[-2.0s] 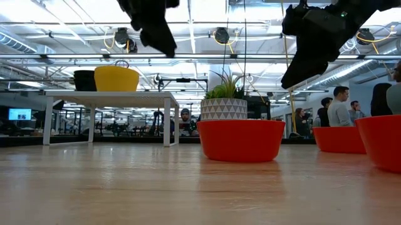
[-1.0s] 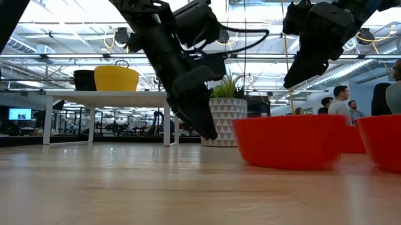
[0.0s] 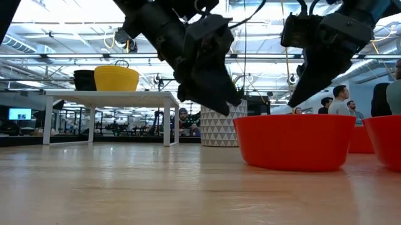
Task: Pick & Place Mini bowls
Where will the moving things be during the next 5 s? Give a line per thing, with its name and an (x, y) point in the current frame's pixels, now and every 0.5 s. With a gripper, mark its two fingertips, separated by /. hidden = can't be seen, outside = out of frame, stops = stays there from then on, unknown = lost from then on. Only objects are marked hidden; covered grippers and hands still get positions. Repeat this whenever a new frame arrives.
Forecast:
red mini bowl: (294, 142) (288, 136) (270, 126) (237, 100) (192, 45) (171, 68) (164, 83) (159, 87) (156, 89) stops
robot's left gripper: (240, 102)/(249, 92) (253, 112)/(265, 104) (257, 130)/(264, 126) (242, 90)/(242, 90) (194, 38)/(194, 38) (165, 62)/(166, 62) (159, 76)/(160, 76) (153, 81)/(154, 81) (151, 81)/(152, 81) (150, 82)/(152, 82) (153, 74)/(157, 74)
robot's right gripper: (295, 98)/(293, 101) (302, 109)/(298, 110) (303, 109)/(299, 110) (304, 109)/(299, 110) (298, 107)/(292, 106) (283, 109)/(280, 108) (279, 110)/(277, 109) (279, 110)/(277, 109) (279, 110)/(277, 109) (279, 110)/(277, 109) (280, 105)/(278, 104)

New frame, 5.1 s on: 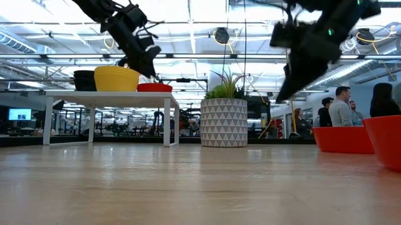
red mini bowl: (347, 140) (347, 140) (330, 136) (313, 132) (287, 128) (228, 124) (193, 131) (194, 138) stops
robot's left gripper: (154, 71)/(159, 70) (177, 41)/(181, 34) (190, 17)/(191, 5) (192, 10)/outside (187, 20)/(182, 8) (186, 7)/outside outside (179, 2)/outside (170, 55)/(161, 47) (193, 108)/(184, 109) (196, 128)/(190, 133)
robot's right gripper: (281, 96)/(279, 96) (331, 94)/(332, 94) (339, 117)/(341, 115) (344, 130)/(343, 130) (286, 106)/(286, 106) (224, 112)/(224, 112) (201, 124)/(201, 124) (208, 91)/(208, 96) (299, 11)/(289, 31) outside outside

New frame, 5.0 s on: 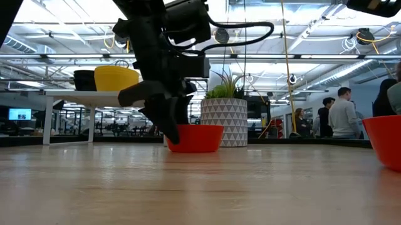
red mini bowl: (194, 138) (185, 94) (176, 54) (160, 53) (157, 74) (155, 82) (151, 85) (148, 87) stops
robot's left gripper: (196, 128)/(190, 133) (185, 117)/(185, 117) (182, 38)/(182, 38) (168, 46)/(168, 46) (167, 67)/(167, 67) (167, 72)/(167, 72) (161, 75)/(162, 75) (159, 73)/(163, 74) (164, 50)/(170, 46) (172, 43)/(177, 37) (176, 35)/(179, 27)
robot's right gripper: outside outside outside (390, 23)/(360, 46) (361, 34)/(338, 52) (357, 36)/(334, 53) (341, 42)/(323, 57) (340, 40)/(324, 56) outside outside/(386, 93) (396, 135)/(375, 138)

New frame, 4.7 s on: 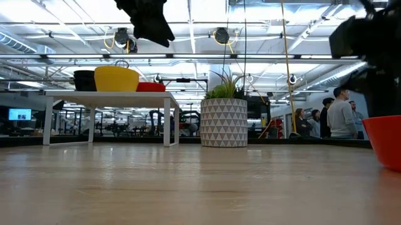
red mini bowl: (397, 142) (395, 142) (299, 133) (203, 124) (174, 126) (174, 138) (175, 138) (175, 138) (175, 138) (175, 138) (172, 130)
robot's left gripper: (174, 39)/(178, 33) (177, 31)/(180, 22) (174, 16)/(174, 4) outside outside (153, 0)/outside (154, 35)/(146, 26) (177, 76)/(170, 74) (180, 126)/(172, 130) (179, 134)/(174, 138) (177, 135)/(177, 135)
robot's right gripper: (399, 120)/(377, 122) (380, 135)/(373, 136) (270, 104)/(270, 104) (200, 118)/(200, 118) (189, 121)/(189, 121) (187, 106)/(189, 109) (240, 62)/(240, 68) (282, 52)/(282, 58) (301, 39)/(297, 47) (303, 55)/(301, 59) (304, 56)/(303, 60)

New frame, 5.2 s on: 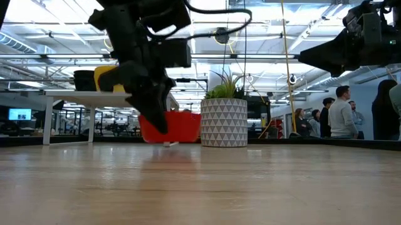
red mini bowl: (170, 126) (170, 49) (160, 60) (149, 71) (146, 74) (145, 78) (147, 82) (147, 84) stops
robot's left gripper: (179, 123)/(178, 123) (181, 40)/(181, 40) (169, 42)/(169, 42) (161, 63)/(162, 63) (157, 68)/(157, 68) (156, 69)/(157, 69) (159, 77)/(160, 77) (160, 78)/(161, 78) (159, 76)/(162, 77) (150, 46)/(156, 46) (130, 0)/outside

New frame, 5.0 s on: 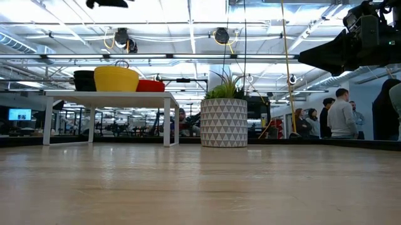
robot's left gripper: (130, 0)/outside (110, 1)/outside (129, 32)/(124, 19) (125, 72)/(124, 60) (123, 78)/(124, 68) (123, 78)/(124, 67) (122, 65)/(122, 53) (114, 50)/(115, 38) (103, 38)/(104, 25) stops
robot's right gripper: (304, 59)/(303, 61) (304, 59)/(303, 61) (304, 59)/(303, 61) (307, 44)/(306, 48) (315, 27)/(313, 33) (317, 25)/(315, 31) (308, 50)/(309, 53) (309, 58)/(312, 60) (314, 62)/(319, 63) (316, 63)/(321, 64) (321, 64)/(327, 65)

